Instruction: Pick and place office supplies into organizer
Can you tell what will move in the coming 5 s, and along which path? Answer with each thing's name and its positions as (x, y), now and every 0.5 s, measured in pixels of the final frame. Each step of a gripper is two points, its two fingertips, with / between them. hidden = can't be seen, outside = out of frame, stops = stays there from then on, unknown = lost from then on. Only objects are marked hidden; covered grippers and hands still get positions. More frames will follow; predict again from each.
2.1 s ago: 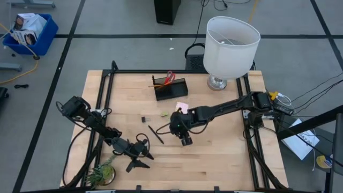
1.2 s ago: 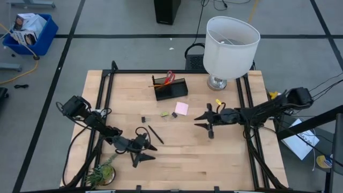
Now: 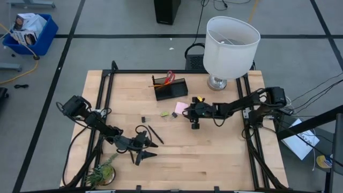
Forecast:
pink sticky note pad: (182, 108) (182, 108) (182, 107) (182, 107) (182, 111) (182, 114) (182, 113) (182, 112) (183, 112) (185, 112) (182, 97)
robot's right gripper: (183, 116)/(184, 109) (184, 115)/(184, 108) (187, 111)/(187, 109) (187, 116)/(187, 116) (185, 120)/(185, 120) (184, 120)/(185, 114) (180, 121)/(181, 110) (180, 118)/(182, 107) (183, 117)/(184, 111) (179, 115)/(179, 112) (180, 98)/(180, 96)

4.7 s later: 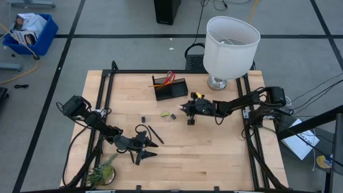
pink sticky note pad: (183, 108) (180, 88) stops
robot's left gripper: (158, 147)/(157, 155) (158, 146)/(157, 154) (159, 146)/(158, 154) (159, 146)/(158, 154) (159, 146)/(158, 154) (159, 146)/(158, 154) (159, 146)/(158, 154) (154, 136)/(152, 144) (144, 123)/(142, 131) stops
robot's right gripper: (179, 108)/(180, 105) (179, 89)/(179, 87) (178, 85)/(178, 83) (178, 91)/(179, 85) (173, 93)/(176, 84) (172, 106)/(173, 95) (175, 123)/(173, 113) (176, 119)/(173, 109) (174, 118)/(171, 109) (173, 119)/(170, 111) (174, 119)/(172, 112)

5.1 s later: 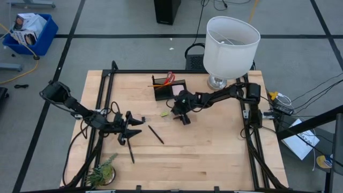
robot's left gripper: (143, 123)/(142, 131) (143, 124)/(142, 131) (143, 124)/(142, 131) (144, 124)/(142, 133) (139, 121)/(137, 129) (135, 116)/(133, 124) stops
robot's right gripper: (175, 118)/(172, 111) (173, 127)/(172, 123) (170, 126)/(169, 123) (170, 121)/(171, 117) (167, 127)/(167, 123) (166, 128)/(166, 124) (168, 129)/(169, 125) (170, 128)/(170, 124) (180, 110)/(181, 107) (175, 119)/(176, 111) (178, 122)/(178, 113)

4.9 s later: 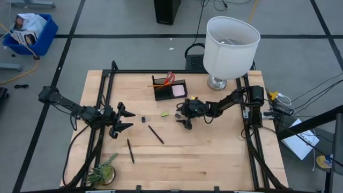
black binder clip: (177, 116) (177, 120) (176, 123) (174, 124) (175, 125) (175, 125) (174, 126) (170, 116) (167, 105) (166, 97) (164, 96)
robot's right gripper: (177, 121)/(177, 111) (179, 129)/(179, 121) (180, 128)/(180, 123) (179, 126)/(179, 124) (176, 125)/(176, 124) (176, 124)/(176, 124) (175, 124)/(175, 124) (172, 115)/(172, 115) (166, 104)/(166, 104) (168, 96)/(168, 96) (164, 93)/(164, 93)

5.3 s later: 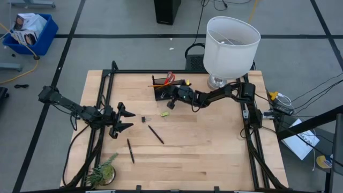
robot's right gripper: (166, 90)/(166, 90) (162, 98)/(164, 94) (163, 118)/(162, 112) (165, 117)/(164, 110) (166, 115)/(165, 110) (165, 114)/(165, 112) (163, 114)/(163, 113) (164, 119)/(163, 115) stops

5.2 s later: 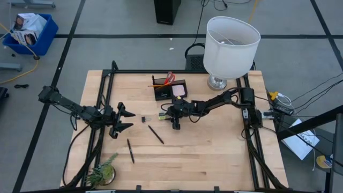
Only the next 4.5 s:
green binder clip: (162, 118) (161, 119) (161, 119) (161, 116) (163, 102) (164, 94) stops
robot's right gripper: (164, 119)/(164, 114) (164, 121)/(164, 117) (164, 120)/(164, 118) (162, 117)/(162, 115) (164, 101)/(164, 99) (165, 94)/(166, 91) (164, 96)/(166, 91) (162, 119)/(163, 114) (165, 144)/(167, 139) (161, 148)/(163, 141)

